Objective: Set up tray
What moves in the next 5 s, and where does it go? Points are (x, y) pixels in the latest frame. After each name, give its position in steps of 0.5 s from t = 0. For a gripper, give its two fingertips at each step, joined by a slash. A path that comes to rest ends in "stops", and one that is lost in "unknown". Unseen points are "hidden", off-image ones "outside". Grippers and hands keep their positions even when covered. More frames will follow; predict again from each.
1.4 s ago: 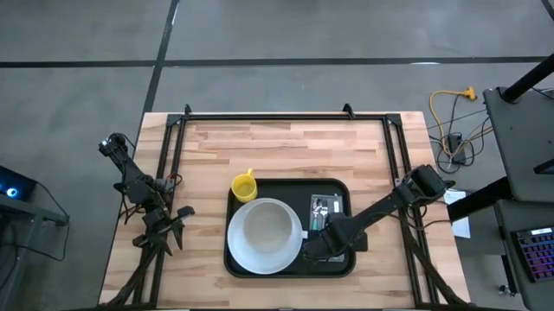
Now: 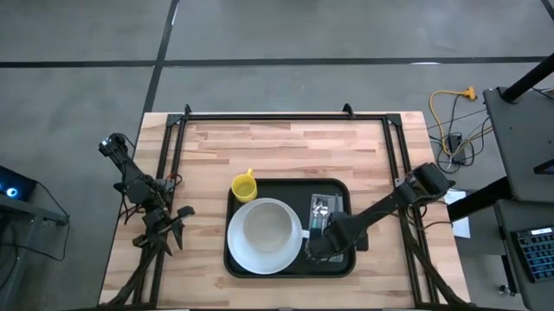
robot's right gripper: (331, 244)/(339, 244) (328, 245)/(336, 246) (318, 238)/(325, 237) (279, 222)/(282, 215) (280, 207)/(280, 200) (295, 185)/(295, 178) (322, 182)/(321, 175) (336, 181)/(336, 173) (342, 182)/(342, 175) (345, 184)/(345, 176) (347, 186)/(347, 179)

